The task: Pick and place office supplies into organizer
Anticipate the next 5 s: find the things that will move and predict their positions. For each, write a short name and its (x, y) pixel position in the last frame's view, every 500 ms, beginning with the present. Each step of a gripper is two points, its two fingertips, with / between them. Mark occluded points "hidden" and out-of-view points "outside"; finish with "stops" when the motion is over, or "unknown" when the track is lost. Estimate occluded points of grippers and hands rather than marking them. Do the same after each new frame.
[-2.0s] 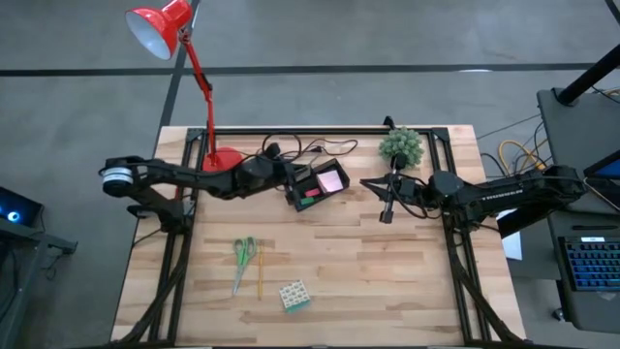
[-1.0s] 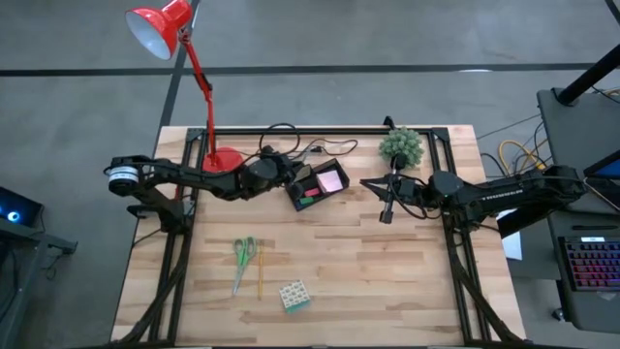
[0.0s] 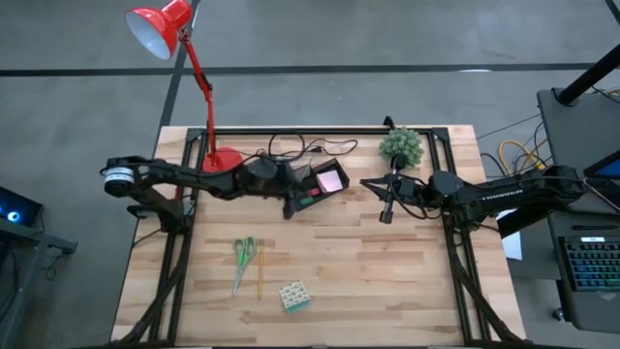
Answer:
robot's left gripper: (313, 185)/(314, 190) (297, 229)/(296, 233) (287, 262)/(285, 267) (293, 275)/(293, 282) (299, 300)/(298, 313) (287, 299)/(289, 313) (291, 303)/(293, 317) (291, 306)/(292, 318) (289, 303)/(292, 315) (288, 301)/(291, 312) (291, 303)/(291, 304)

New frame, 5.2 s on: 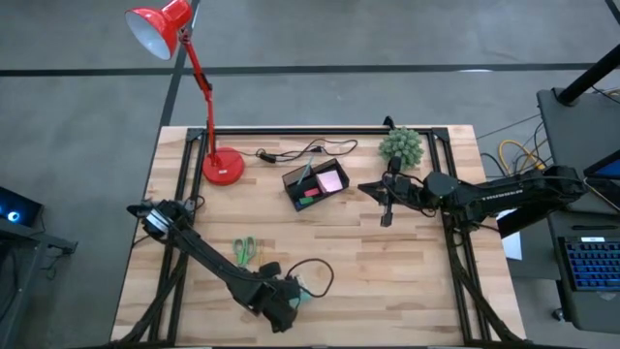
patterned white and teal notepad: (296, 292) (300, 266) (305, 241) (310, 229) (312, 225) (315, 223) (317, 221) (317, 219) (323, 201) (329, 184) (329, 181)
robot's left gripper: (290, 301)/(290, 301) (290, 271)/(290, 271) (297, 244)/(297, 244) (304, 230)/(304, 230) (305, 228)/(305, 228) (311, 228)/(311, 228) (315, 229)/(315, 229) (315, 228)/(315, 230) (302, 215)/(305, 230) (271, 202)/(276, 216) (258, 195)/(263, 209)
robot's right gripper: (357, 186)/(357, 186) (358, 219)/(358, 217) (346, 249)/(342, 237) (324, 244)/(321, 234) (322, 235)/(320, 225) (323, 230)/(322, 220) (324, 221)/(324, 219) (324, 218)/(324, 218) (330, 204)/(330, 204) (337, 181)/(337, 181) (342, 173)/(342, 173)

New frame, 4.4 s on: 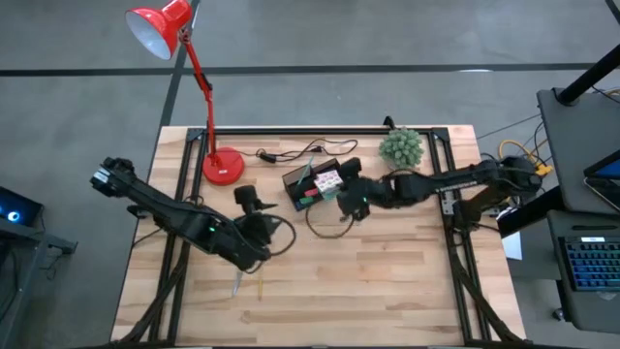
robot's left gripper: (276, 204)/(280, 219) (259, 195)/(264, 210) (256, 192)/(261, 207) (256, 193)/(261, 207) (256, 193)/(261, 207) (257, 195)/(262, 209) (259, 201)/(263, 215) (264, 231)/(271, 242) (275, 264)/(285, 269) (263, 276)/(274, 282) (257, 276)/(269, 281)
robot's right gripper: (337, 185)/(337, 185) (342, 173)/(342, 173) (336, 175)/(336, 175) (335, 173)/(335, 173) (335, 174)/(333, 168) (319, 171)/(320, 164) (332, 196)/(331, 192) (349, 176)/(350, 173) stops

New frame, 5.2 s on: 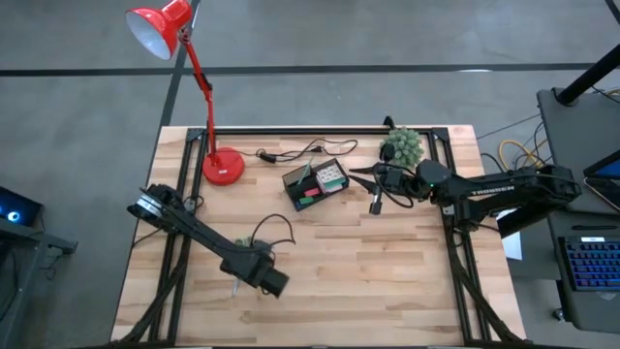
yellow pencil: (261, 271) (260, 271) (259, 271) (258, 269) (255, 266) (268, 256) (281, 246) (294, 218) (308, 177) (305, 174) (301, 171)
robot's left gripper: (254, 275)/(265, 280) (258, 275)/(270, 279) (259, 276)/(270, 280) (262, 275)/(266, 276) (263, 277)/(263, 277) (263, 276)/(263, 276) (271, 272)/(271, 272) (294, 229)/(294, 229) (307, 176)/(307, 176) (304, 161)/(304, 161) (300, 163)/(300, 163)

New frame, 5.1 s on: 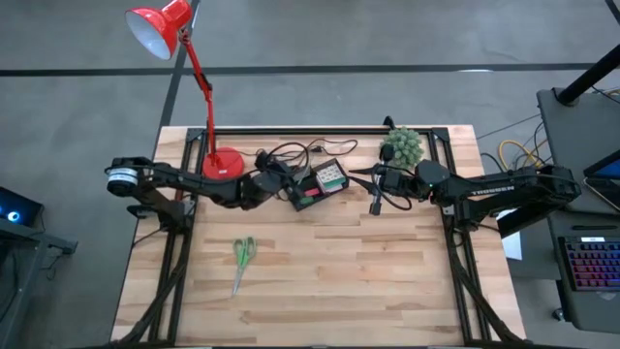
green-handled scissors: (242, 262) (242, 262) (242, 262) (242, 262) (242, 262) (242, 262) (242, 262) (244, 261) (247, 260) (260, 235) (281, 192)
robot's left gripper: (299, 165)/(299, 165) (297, 166)/(299, 168) (306, 179)/(309, 184) (281, 211)/(284, 216) (247, 240)/(251, 244) (239, 241)/(243, 245) (239, 241)/(242, 246) (239, 244)/(239, 245) (245, 242)/(245, 242) (257, 228)/(257, 228) (274, 176)/(274, 176)

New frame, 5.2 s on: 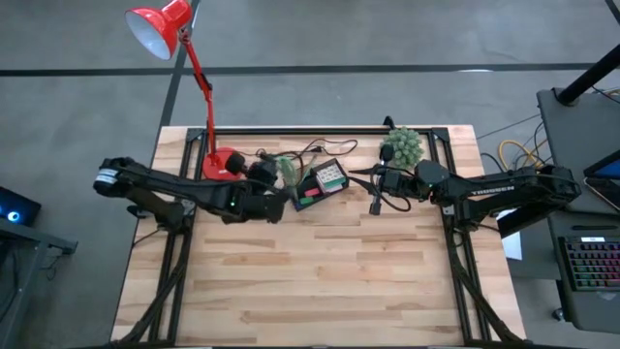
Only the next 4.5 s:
green-handled scissors: (289, 175) (289, 167) (292, 166) (296, 168) (298, 168) (301, 168) (307, 169) stops
robot's left gripper: (272, 158)/(272, 158) (273, 149)/(273, 149) (276, 149)/(276, 149) (283, 155)/(284, 155) (281, 154)/(288, 157) (281, 153)/(291, 158) (285, 154)/(294, 161) (303, 183)/(305, 186) (300, 208)/(300, 208) (258, 203)/(258, 203)
robot's right gripper: (347, 175)/(348, 172) (347, 176)/(348, 172) (347, 176)/(348, 172) (347, 176)/(348, 172) (347, 176)/(348, 172) (347, 176)/(348, 172) (347, 176)/(348, 172) (347, 176)/(348, 173) (352, 182)/(352, 179) (371, 192)/(372, 189)

